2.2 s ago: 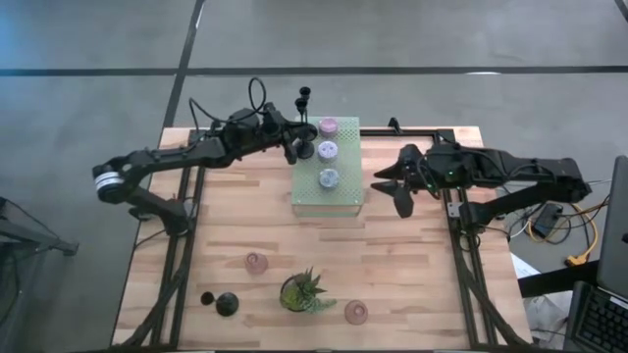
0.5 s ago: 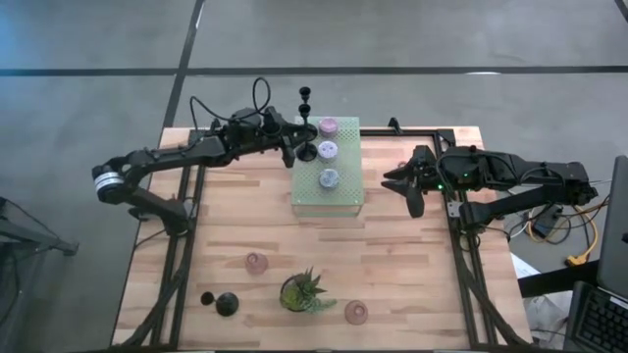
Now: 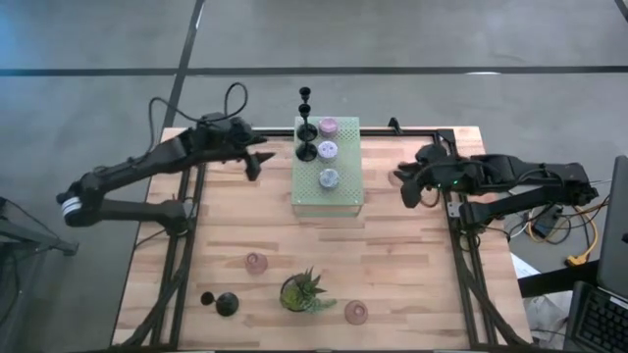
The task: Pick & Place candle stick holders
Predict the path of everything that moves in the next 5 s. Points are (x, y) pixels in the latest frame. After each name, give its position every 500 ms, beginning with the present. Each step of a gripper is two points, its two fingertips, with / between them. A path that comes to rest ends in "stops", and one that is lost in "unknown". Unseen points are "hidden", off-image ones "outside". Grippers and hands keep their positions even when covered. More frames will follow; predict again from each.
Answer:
pink glass holder: (398, 175) (398, 175) (398, 175) (398, 175) (398, 175) (396, 171) (394, 166) (391, 162) (379, 145) (363, 133) (352, 128)
robot's left gripper: (268, 138)/(274, 151) (247, 156)/(254, 168) (249, 167)/(254, 179) stops
robot's right gripper: (394, 173)/(397, 168) (402, 177)/(414, 174) (398, 184)/(413, 180) (399, 184)/(413, 179) (399, 176)/(414, 171) (394, 171)/(407, 167) (388, 170)/(396, 167) (386, 158)/(391, 157) (378, 135)/(383, 132) (357, 129)/(361, 125) (348, 124)/(351, 121)

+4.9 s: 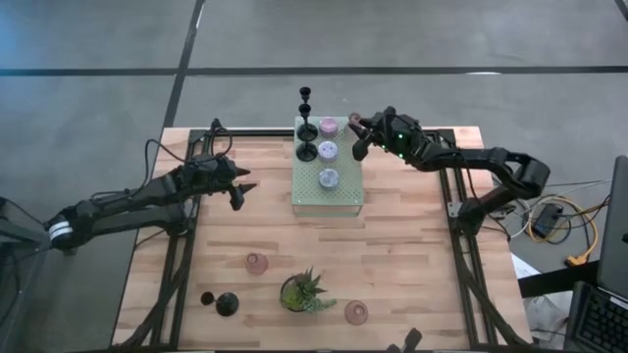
pink glass holder: (356, 313) (356, 313) (356, 313) (356, 313) (356, 313) (356, 313) (356, 313) (356, 313) (355, 314) (355, 302) (356, 266)
robot's right gripper: (349, 123)/(353, 120) (344, 125)/(348, 122) (344, 125)/(348, 122) (342, 128)/(350, 120) (363, 148)/(371, 135) (389, 214)/(386, 200) (393, 276)/(387, 265) (377, 305)/(371, 294) (360, 322)/(353, 307) (351, 328)/(345, 314) (347, 321)/(344, 314)

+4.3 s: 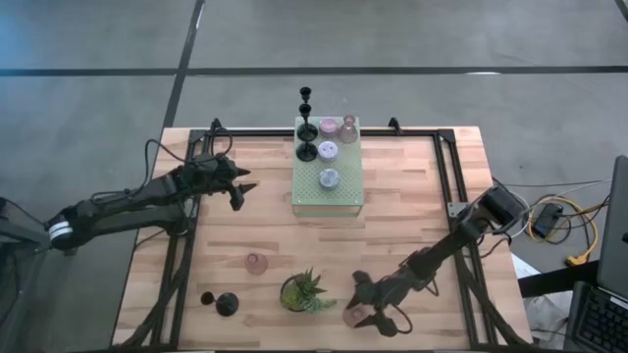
pink glass holder: (354, 316) (356, 280) (357, 245) (359, 203) (361, 161) (354, 155) (351, 151) stops
robot's right gripper: (353, 328)/(346, 311) (349, 325)/(346, 318) (347, 290)/(346, 282) (354, 192)/(357, 185) (350, 155)/(353, 149) (343, 151)/(346, 145) (342, 144)/(345, 139) (343, 142)/(346, 137) (340, 145)/(344, 139) (339, 146)/(344, 136) (341, 143)/(349, 128)

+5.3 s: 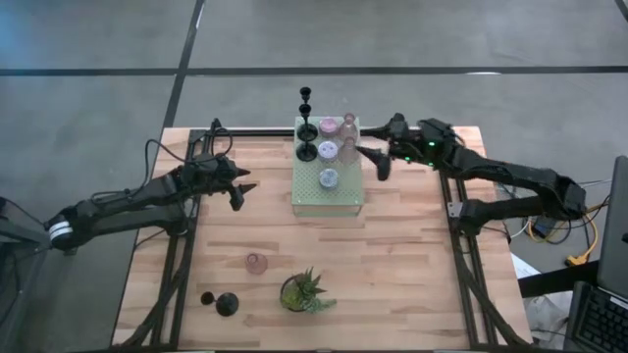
pink glass holder: (256, 264) (256, 264) (256, 264) (256, 264) (256, 264) (256, 264) (256, 264) (258, 264) (264, 262) (278, 240) (297, 192)
robot's left gripper: (251, 171)/(256, 183) (251, 171)/(256, 183) (253, 175)/(258, 186) (256, 193)/(258, 202) (253, 228)/(247, 240) (248, 248)/(240, 261) (253, 249)/(246, 261) (258, 252)/(255, 262) (263, 255)/(262, 256) (272, 233)/(272, 235) (285, 180)/(286, 181)
robot's right gripper: (355, 146)/(361, 132) (382, 174)/(380, 162) (377, 188)/(375, 181) (376, 174)/(376, 171) (377, 178)/(377, 177) (377, 178)/(377, 176) (377, 177)/(377, 175) (377, 177)/(377, 175) (377, 178)/(377, 176) (364, 188)/(364, 186) (323, 198)/(324, 195)

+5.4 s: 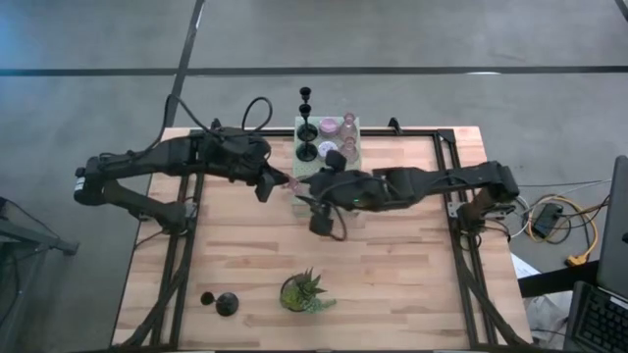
pink glass holder: (297, 188) hidden hidden hidden hidden hidden (360, 171) (356, 173) (351, 175) stops
robot's left gripper: (287, 176)/(287, 177) (288, 177)/(289, 178) (289, 177)/(290, 178) (287, 173)/(289, 183) (273, 155)/(276, 172) (261, 151)/(267, 168) stops
robot's right gripper: (298, 196)/(301, 183) (284, 190)/(289, 175) (290, 187)/(293, 178) (304, 177)/(308, 168) (330, 172)/(334, 165) (351, 160)/(355, 154) (349, 168)/(353, 162) (339, 168)/(343, 163) (338, 168)/(342, 163) (335, 172)/(345, 159) (350, 160)/(361, 144)

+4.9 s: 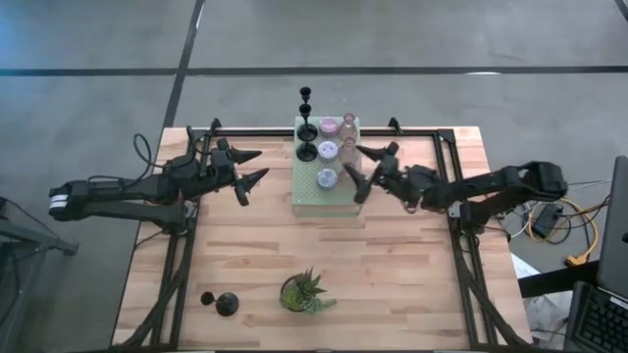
robot's left gripper: (260, 150)/(266, 166) (261, 152)/(267, 169) (261, 154)/(268, 171) (261, 156)/(268, 172) (261, 158)/(268, 175) (252, 166)/(256, 183) (223, 224)/(218, 240) (209, 252)/(199, 268) (216, 285)/(202, 300) (221, 299)/(204, 312) (226, 305)/(213, 314)
robot's right gripper: (342, 163)/(354, 148) (391, 167)/(394, 158) (434, 159)/(434, 159) (409, 187)/(409, 187) (403, 191)/(403, 191) (398, 197)/(398, 197) stops

